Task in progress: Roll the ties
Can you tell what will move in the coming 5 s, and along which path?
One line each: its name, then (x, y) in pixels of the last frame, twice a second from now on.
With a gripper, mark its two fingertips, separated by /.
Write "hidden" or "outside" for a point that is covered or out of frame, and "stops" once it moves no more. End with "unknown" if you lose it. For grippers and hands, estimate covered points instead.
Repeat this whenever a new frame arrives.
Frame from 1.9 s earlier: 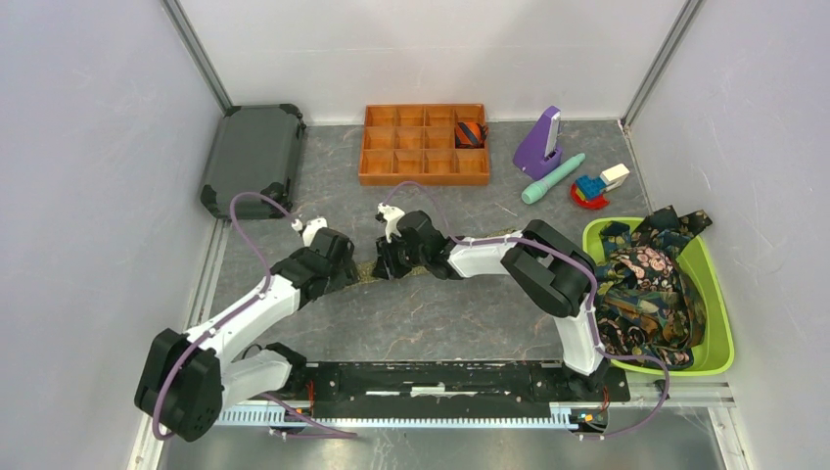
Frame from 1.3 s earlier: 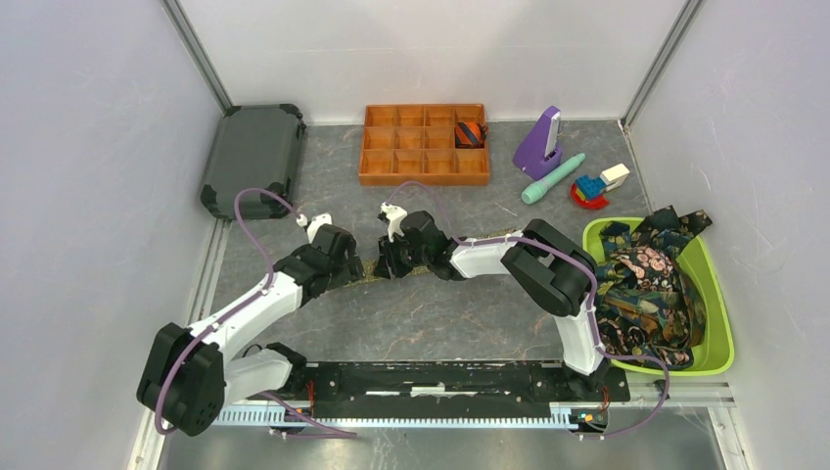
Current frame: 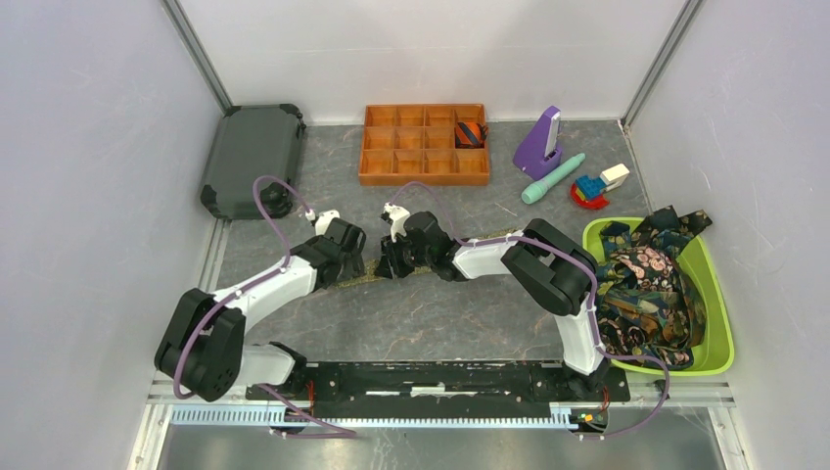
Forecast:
robot's left gripper: (328, 275)/(355, 269) (325, 275)/(354, 267) (315, 273)/(345, 262) (308, 287)/(332, 270) (311, 293)/(333, 276) (313, 292)/(334, 276) (315, 290)/(334, 274) (315, 289)/(334, 274) (318, 287)/(337, 272) (328, 286)/(342, 275) (333, 281)/(344, 272)
robot's right gripper: (377, 271)/(381, 269) (377, 271)/(381, 269) (374, 272)/(380, 268) (348, 247)/(355, 243) (351, 264)/(356, 261) (345, 258)/(352, 252) (353, 268)/(358, 265) stops

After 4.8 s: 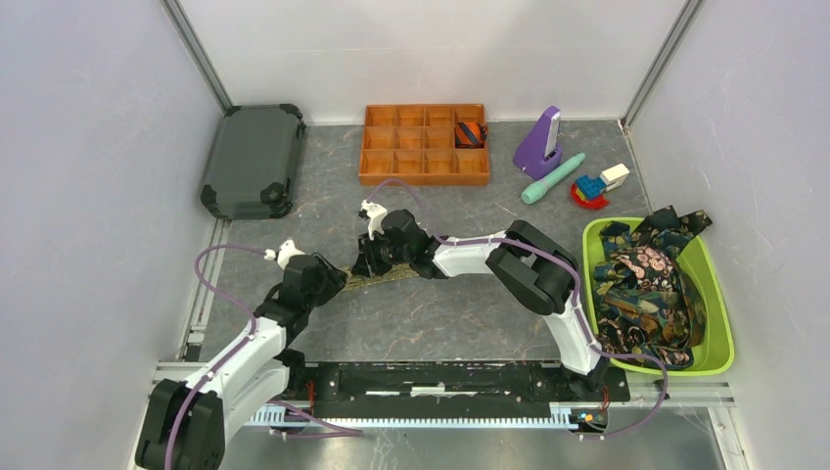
olive patterned tie: (410, 265) (410, 265) (410, 265) (412, 266) (415, 266) (419, 266) (427, 265) stops
robot's left gripper: (331, 283)/(344, 273) (334, 279)/(344, 271) (339, 272)/(341, 271) (338, 272)/(341, 271) (342, 271)/(345, 270) (334, 272)/(337, 271) (339, 272)/(342, 272) (347, 272)/(350, 272) (354, 276)/(357, 277) (363, 278)/(365, 278) (367, 276)/(380, 280)
robot's right gripper: (353, 271)/(356, 269) (353, 271)/(356, 269) (353, 272)/(356, 270) (355, 273)/(361, 269) (354, 273)/(357, 271) (345, 278)/(347, 277) (380, 276)/(382, 274) (430, 259)/(433, 258) (440, 260)/(442, 259) stops

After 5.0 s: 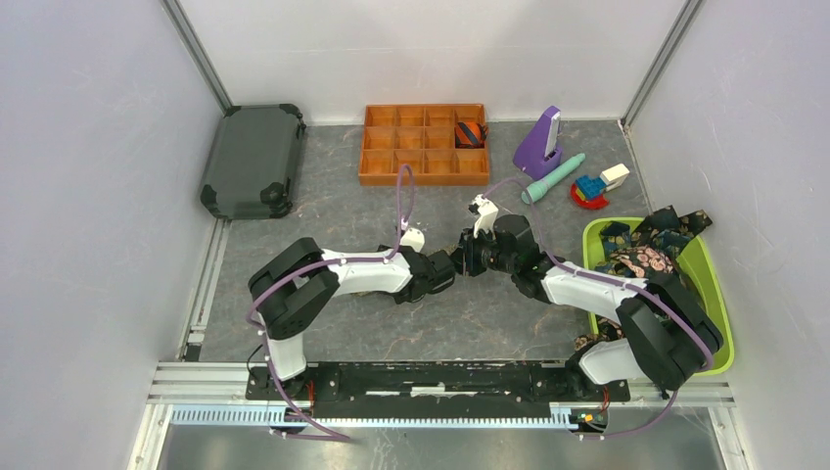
robot's left gripper: (367, 276)/(381, 280) (367, 269)/(393, 273) (338, 281)/(369, 278) (325, 293)/(350, 282) (329, 292)/(351, 280) (337, 288)/(356, 277) (346, 283)/(361, 274) (354, 279)/(363, 273) (358, 277)/(362, 274) (359, 282)/(363, 280) (359, 286)/(363, 284)
robot's right gripper: (444, 262)/(446, 260) (435, 253)/(439, 251) (394, 266)/(404, 260) (370, 275)/(378, 270) (372, 276)/(376, 274) (374, 272)/(377, 270) (375, 272)/(378, 270) (373, 272)/(377, 271) (373, 272)/(379, 269) (404, 257)/(412, 253) (421, 269)/(428, 266)

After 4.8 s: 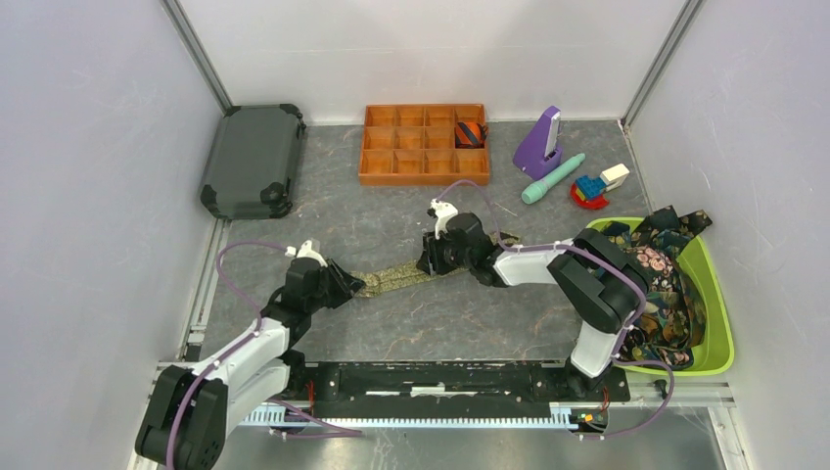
robot's left gripper: (359, 285)/(363, 283) (357, 287)/(361, 285) (355, 283)/(360, 281) (352, 279)/(358, 278) (345, 279)/(351, 278) (345, 275)/(351, 275) (354, 274)/(360, 275) (362, 276)/(369, 278) (362, 275)/(382, 279) (364, 268)/(392, 270) (335, 281)/(362, 278)
robot's right gripper: (418, 265)/(425, 262) (415, 273)/(424, 268) (377, 276)/(380, 274) (369, 286)/(371, 284) (385, 278)/(388, 277) (404, 270)/(407, 268) (417, 264)/(420, 262) (427, 261)/(431, 259) (429, 257)/(433, 255) (420, 241)/(429, 237) (392, 254)/(405, 248)

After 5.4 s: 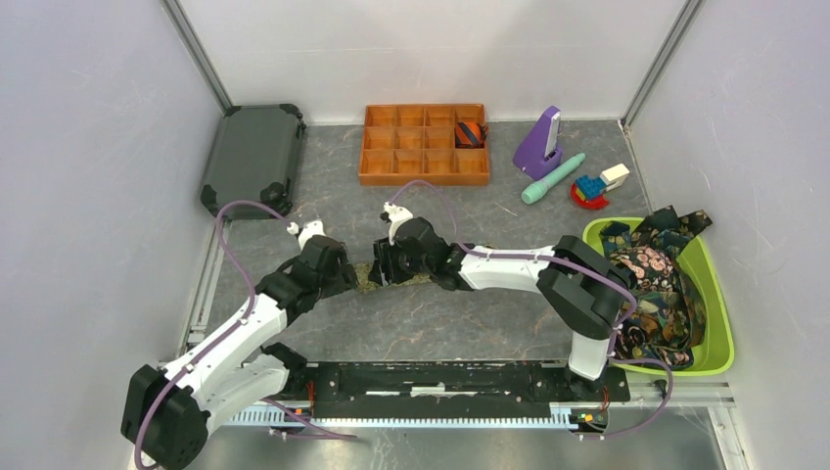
robot's left gripper: (330, 282)/(354, 274) (331, 282)/(354, 274) (340, 280)/(361, 273) (347, 277)/(367, 270) (352, 276)/(367, 268) (359, 272)/(371, 267) (365, 268)/(372, 264) (370, 270)/(373, 268) (368, 285)/(372, 283) (364, 291)/(368, 289) (362, 294)/(366, 292)
robot's right gripper: (371, 275)/(384, 269) (371, 274)/(382, 269) (376, 269)/(384, 266) (381, 269)/(389, 266) (383, 267)/(390, 265) (382, 267)/(388, 265) (380, 265)/(386, 262) (382, 270)/(392, 265) (410, 280)/(419, 274) (417, 282)/(424, 278) (420, 290)/(431, 284)

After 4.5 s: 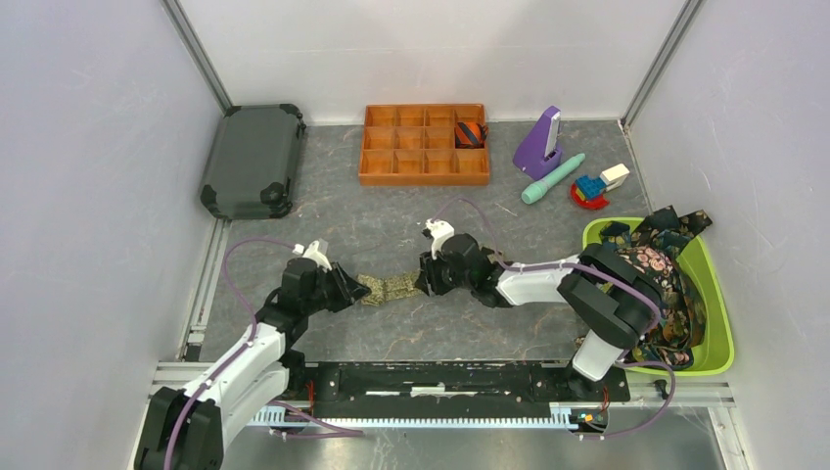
robot's left gripper: (364, 291)/(368, 289) (362, 293)/(366, 291) (355, 288)/(360, 286) (353, 284)/(358, 283) (351, 282)/(357, 281) (350, 279)/(356, 278) (359, 274)/(365, 275) (370, 275)/(375, 275) (371, 276)/(383, 278) (374, 273)/(399, 275) (366, 270)/(396, 271)
robot's right gripper: (418, 284)/(425, 279) (420, 289)/(430, 284) (383, 275)/(385, 273) (370, 286)/(371, 285) (379, 285)/(380, 284) (413, 271)/(415, 270) (434, 269)/(436, 267) (448, 272)/(450, 270) (451, 270)/(454, 269) (453, 264)/(456, 262) (437, 261)/(449, 256)

